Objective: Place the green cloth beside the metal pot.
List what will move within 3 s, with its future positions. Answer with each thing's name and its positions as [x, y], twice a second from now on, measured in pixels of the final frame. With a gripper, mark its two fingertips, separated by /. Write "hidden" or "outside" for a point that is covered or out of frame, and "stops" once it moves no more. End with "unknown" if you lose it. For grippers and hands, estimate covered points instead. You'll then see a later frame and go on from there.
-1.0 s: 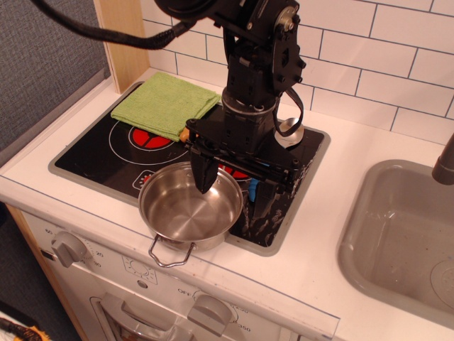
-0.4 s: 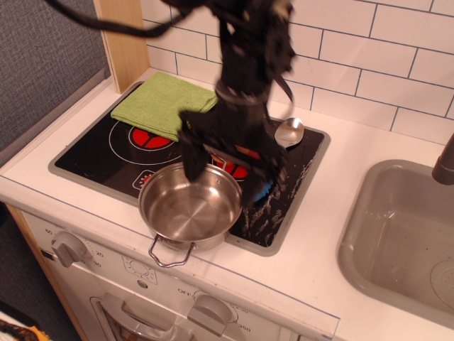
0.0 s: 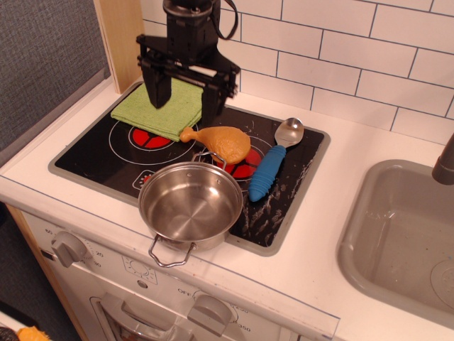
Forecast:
green cloth: [166, 106] [166, 106] [166, 106] [164, 109] [156, 119] [128, 144] [110, 163]
black robot gripper: [159, 107]/[209, 124] [139, 91]/[180, 105] [133, 93]/[171, 107] [131, 109]/[168, 120] [121, 118]/[159, 131] [88, 152]/[126, 167] [67, 168]/[106, 186]

